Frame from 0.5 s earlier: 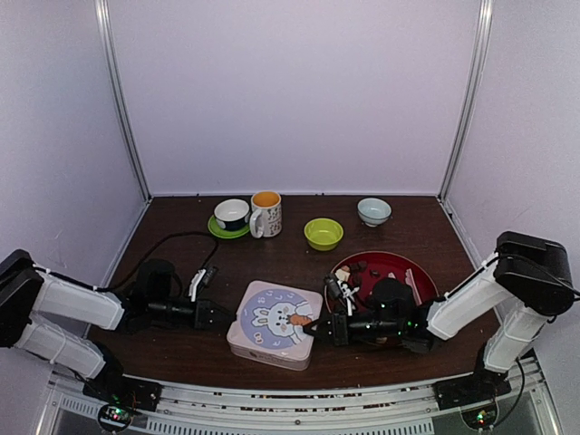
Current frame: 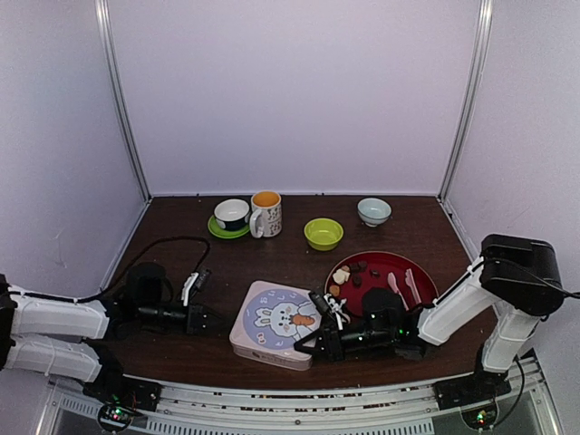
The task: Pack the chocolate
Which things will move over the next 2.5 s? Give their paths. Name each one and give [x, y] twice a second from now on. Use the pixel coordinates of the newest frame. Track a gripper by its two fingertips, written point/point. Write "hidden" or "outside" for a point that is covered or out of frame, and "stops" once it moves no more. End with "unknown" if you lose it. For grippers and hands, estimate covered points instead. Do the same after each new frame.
robot's left gripper: [229, 322]/[229, 322] [209, 286]/[215, 289] [158, 246]/[189, 247] [112, 232]/[146, 230] [113, 230]/[146, 231] [117, 229]/[148, 232]
robot's right gripper: [296, 346]/[296, 346] [326, 311]/[326, 311] [384, 240]/[420, 236] [434, 225]/[470, 226] [438, 231]/[471, 233] [435, 229]/[467, 230]

